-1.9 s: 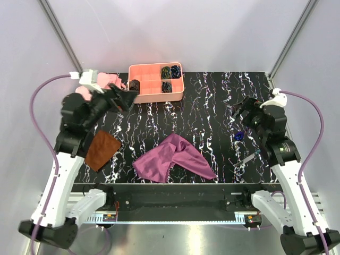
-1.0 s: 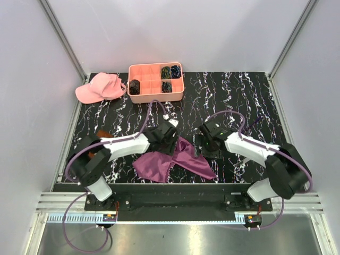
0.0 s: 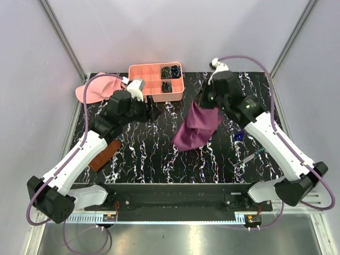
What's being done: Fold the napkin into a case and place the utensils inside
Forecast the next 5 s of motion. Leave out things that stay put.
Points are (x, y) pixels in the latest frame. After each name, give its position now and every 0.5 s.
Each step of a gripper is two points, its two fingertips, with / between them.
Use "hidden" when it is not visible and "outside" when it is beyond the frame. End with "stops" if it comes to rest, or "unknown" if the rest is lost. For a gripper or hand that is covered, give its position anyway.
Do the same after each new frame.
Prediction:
purple satin napkin: (198, 126) (187, 113) (175, 130) (175, 130) (175, 130) (174, 130) (173, 132) (165, 148) (152, 153) (149, 154) (149, 152)
robot's left gripper: (150, 110)/(161, 112) (131, 108)/(146, 111) (147, 135)/(159, 136) (144, 154)/(158, 154) (146, 150)/(159, 149) (149, 150)/(150, 150) (147, 116)/(147, 116) (147, 118)/(147, 118) (151, 124)/(151, 124) (149, 123)/(149, 123) (143, 123)/(143, 123)
robot's right gripper: (195, 99)/(195, 99) (169, 87)/(169, 87) (181, 130)/(196, 131) (193, 133)/(206, 135) (195, 141)/(205, 142) (198, 141)/(199, 141) (209, 113)/(209, 113) (214, 131)/(214, 131) (177, 150)/(189, 145) (154, 157)/(165, 148) (164, 143)/(164, 143)

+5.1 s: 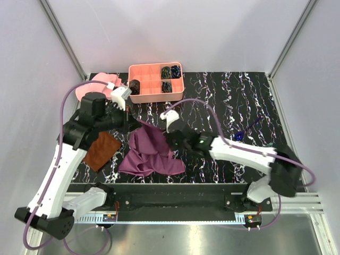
purple satin napkin: (149, 152) (164, 144) (163, 151) (166, 147) (166, 142) (167, 142) (167, 141) (167, 141) (167, 141) (172, 140) (181, 147)
robot's left gripper: (141, 124)/(141, 124) (129, 128)/(129, 128) (152, 106)/(152, 106) (156, 103)/(156, 103) (125, 103)/(138, 100) (155, 147)/(161, 146) (156, 144)/(162, 144) (155, 142)/(161, 142) (152, 140)/(158, 139) (144, 137)/(151, 136) (136, 125)/(146, 121)
robot's right gripper: (168, 141)/(168, 141) (182, 134)/(182, 134) (200, 109)/(200, 109) (194, 107)/(194, 107) (207, 113)/(222, 112) (205, 158)/(216, 160) (198, 160)/(204, 162) (206, 163)/(208, 164) (205, 164)/(208, 164) (225, 159)/(225, 159) (232, 166)/(236, 171)

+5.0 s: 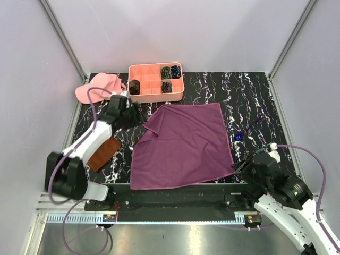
robot's left gripper: (136, 125)/(146, 121) (140, 125)/(147, 123) (141, 123)/(144, 123) (135, 110)/(135, 110) (129, 100)/(133, 100) (145, 121)/(145, 121) (142, 111)/(142, 111) (132, 101)/(133, 100) (142, 137)/(148, 136) (143, 148)/(148, 146) (140, 142)/(144, 139)
robot's right gripper: (231, 166)/(237, 171) (223, 156)/(237, 163) (220, 153)/(233, 159) (213, 149)/(227, 155) (204, 149)/(219, 153) (200, 143)/(214, 147) (199, 144)/(214, 147) (199, 141)/(216, 145) (211, 141)/(226, 147) (208, 138)/(220, 142) (203, 129)/(215, 132)

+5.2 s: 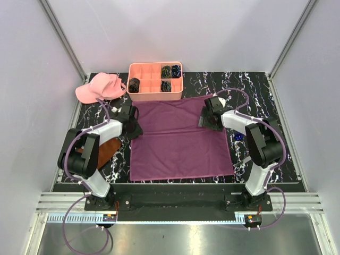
purple satin napkin: (179, 140) (179, 139) (179, 139) (179, 139) (179, 139) (179, 139) (178, 137) (177, 134) stops
robot's left gripper: (137, 136)/(141, 134) (135, 133)/(144, 129) (137, 142)/(144, 139) (135, 145)/(142, 140) (126, 155)/(135, 148) (126, 165)/(134, 158) (140, 156)/(143, 154) (137, 138)/(138, 137) (136, 141)/(140, 137) (135, 145)/(140, 140) (133, 146)/(139, 140)
robot's right gripper: (202, 126)/(214, 129) (212, 136)/(228, 142) (229, 169)/(234, 175) (229, 170)/(234, 176) (229, 168)/(233, 173) (227, 164)/(227, 165) (218, 154)/(219, 155) (217, 147)/(219, 149) (221, 159)/(226, 165) (223, 164)/(228, 169) (219, 162)/(220, 163)

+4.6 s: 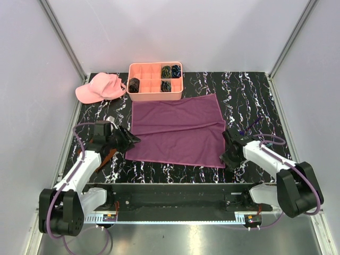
purple satin napkin: (178, 132) (177, 131) (177, 131) (177, 131) (177, 131) (177, 130) (178, 127) (179, 122) (189, 125) (184, 134) (177, 144)
robot's left gripper: (134, 145)/(140, 140) (131, 147)/(137, 142) (123, 160)/(128, 155) (122, 157)/(127, 153) (123, 158)/(129, 155) (127, 153)/(127, 153) (129, 144)/(129, 144) (123, 114)/(123, 114) (81, 93)/(81, 93) (117, 86)/(117, 86) (131, 107)/(131, 107)
robot's right gripper: (222, 163)/(227, 168) (219, 162)/(219, 162) (223, 157)/(223, 157) (223, 156)/(223, 156) (223, 156)/(223, 156) (223, 155)/(223, 155) (229, 142)/(229, 142) (245, 117)/(245, 117) (297, 102)/(297, 102) (256, 85)/(256, 85) (223, 97)/(223, 97)

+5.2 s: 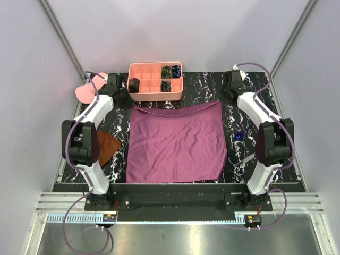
purple satin napkin: (176, 145) (175, 144) (171, 144) (172, 118) (172, 127) (174, 146) (173, 153) (175, 145) (177, 141) (177, 144) (177, 147)
robot's left gripper: (134, 105)/(134, 105) (131, 109)/(131, 109) (123, 102)/(123, 102) (115, 83)/(115, 83) (84, 102)/(84, 102) (111, 92)/(111, 92) (132, 98)/(132, 98) (136, 102)/(136, 102) (131, 131)/(131, 131) (128, 146)/(128, 146) (129, 152)/(129, 152)
robot's right gripper: (221, 99)/(221, 99) (217, 99)/(217, 99) (206, 97)/(206, 97) (229, 88)/(229, 88) (262, 126)/(262, 126) (254, 104)/(254, 104) (227, 98)/(227, 98) (219, 96)/(219, 96) (224, 125)/(224, 125) (223, 150)/(223, 150) (228, 158)/(228, 158)

